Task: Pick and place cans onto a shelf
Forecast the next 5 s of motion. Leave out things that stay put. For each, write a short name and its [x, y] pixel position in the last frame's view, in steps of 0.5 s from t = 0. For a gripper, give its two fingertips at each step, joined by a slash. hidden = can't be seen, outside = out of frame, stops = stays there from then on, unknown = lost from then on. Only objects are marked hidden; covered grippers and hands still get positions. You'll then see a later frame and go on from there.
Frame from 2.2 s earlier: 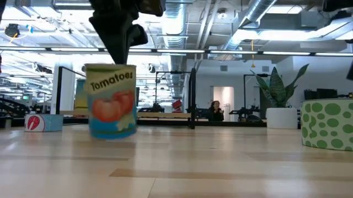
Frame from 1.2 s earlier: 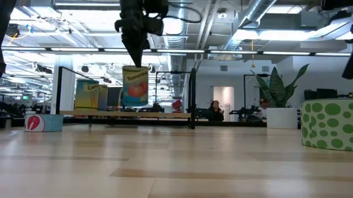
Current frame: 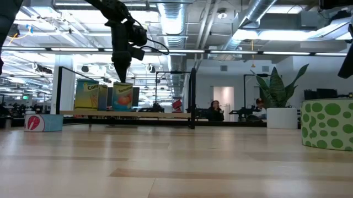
light blue salmon can: [44, 123] [44, 123] [44, 123] [44, 123] [44, 123] [44, 123] [44, 123] [44, 123] [43, 123] [46, 123] [51, 123]
robot's left gripper: [124, 84]/[124, 84] [122, 84]/[122, 84] [121, 85]/[122, 85] [124, 80]/[124, 79] [118, 94]/[118, 94] [118, 94]/[117, 94] [99, 66]/[96, 61] [50, 89]/[45, 87] [40, 109]/[36, 108] [46, 121]/[42, 122] [58, 107]/[54, 107]
robot's right gripper: [344, 76]/[343, 77] [345, 75]/[344, 76] [345, 75]/[345, 76] [345, 75]/[345, 76] [349, 76]/[348, 77] [349, 76]/[348, 77] [349, 76]/[348, 77] [349, 74]/[348, 76] stops

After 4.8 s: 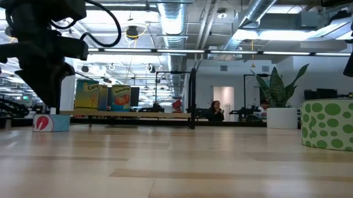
light blue salmon can: [51, 123] [51, 123] [55, 123] [77, 114] [123, 91] [155, 95] [167, 105] [165, 107] stops
green dotted peas can: [333, 124] [333, 124] [333, 124] [333, 124] [333, 124] [333, 124] [333, 124] [333, 124] [333, 124] [330, 124] [303, 124]
robot's left gripper: [58, 107]/[55, 107] [52, 113]/[47, 113] [53, 122]/[49, 123] [68, 114]/[68, 114] [123, 77]/[123, 77] [159, 94]/[159, 94] [168, 102]/[168, 102] [166, 100]/[166, 100] [143, 75]/[141, 73] [102, 73]/[97, 72] [95, 64]/[91, 62]
robot's right gripper: [351, 73]/[350, 75] [351, 73]/[350, 75] [351, 73]/[350, 75] [351, 73]/[350, 75] [351, 73]/[350, 75] outside outside outside [346, 72]/[344, 74] outside [321, 130]/[321, 130]

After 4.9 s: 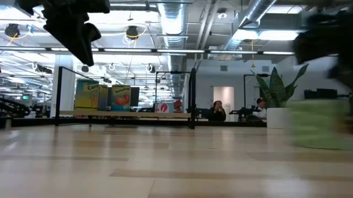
green dotted peas can: [319, 124] [237, 122] [237, 122] [237, 122] [222, 121] [203, 121] [199, 120] [195, 120] [181, 120] [161, 119] [154, 119]
yellow and green mushroom can: hidden hidden hidden hidden [256, 133] [230, 131] [186, 132] [177, 132] stops
robot's left gripper: [93, 65]/[89, 63] [95, 64]/[91, 62] [95, 64]/[91, 62] [96, 63]/[92, 62] [96, 63]/[92, 62] [99, 62]/[95, 60] [101, 60]/[97, 59] [99, 61]/[95, 60] [99, 62]/[95, 60] [100, 62]/[97, 60] [128, 46]/[125, 44]
robot's right gripper: outside outside outside outside [329, 132]/[330, 133] [246, 111]/[247, 112] [207, 137]/[209, 138] [186, 108]/[188, 109] [217, 121]/[219, 122] [164, 99]/[166, 99] [210, 78]/[212, 78]

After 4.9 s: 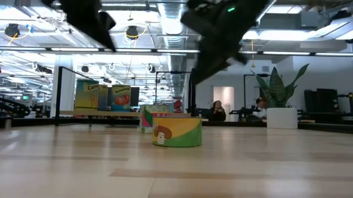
green dotted peas can: [154, 119] [154, 119] [154, 119] [154, 119] [154, 119] [156, 119] [147, 98] [144, 95] [141, 92] [143, 97] [145, 101]
robot's left gripper: [117, 51]/[113, 49] [158, 65]/[156, 64] [161, 75]/[157, 74] [158, 98]/[153, 101] [153, 109]/[147, 112] [149, 118]/[148, 119] [148, 90]/[148, 90] [144, 78]/[144, 78] [144, 86]/[144, 86] [145, 94]/[145, 94] [151, 100]/[151, 100]
robot's right gripper: [193, 82]/[194, 83] [275, 73]/[276, 73] [287, 80]/[288, 80] [276, 84]/[277, 83] stops

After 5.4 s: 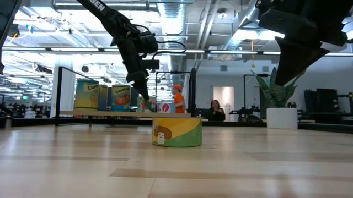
robot's left gripper: [147, 101]/[147, 101] [145, 101]/[145, 101] [151, 90]/[152, 91] [159, 91]/[157, 91] [165, 98]/[164, 98] [166, 107]/[165, 108] [167, 106]/[166, 107] [166, 106]/[165, 106] [166, 103]/[165, 105] [170, 103]/[170, 105] [171, 95]/[171, 96]

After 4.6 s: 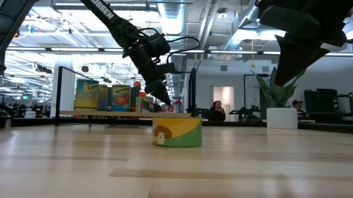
orange patterned can: hidden hidden hidden hidden hidden hidden hidden hidden hidden [149, 72] [149, 86]
robot's left gripper: [171, 102]/[171, 104] [168, 91]/[167, 92] [96, 79]/[92, 78] outside outside outside outside outside [88, 76]/[88, 76] [150, 63]/[150, 63] [150, 81]/[150, 81]
robot's right gripper: [277, 85]/[279, 85] [277, 85]/[279, 85] [277, 85]/[278, 85] [275, 85]/[276, 85] [270, 85]/[272, 85] [271, 86]/[272, 85] [269, 92]/[270, 91] [267, 93]/[269, 92] [267, 93]/[268, 92] [273, 94]/[274, 93] [270, 94]/[271, 94]

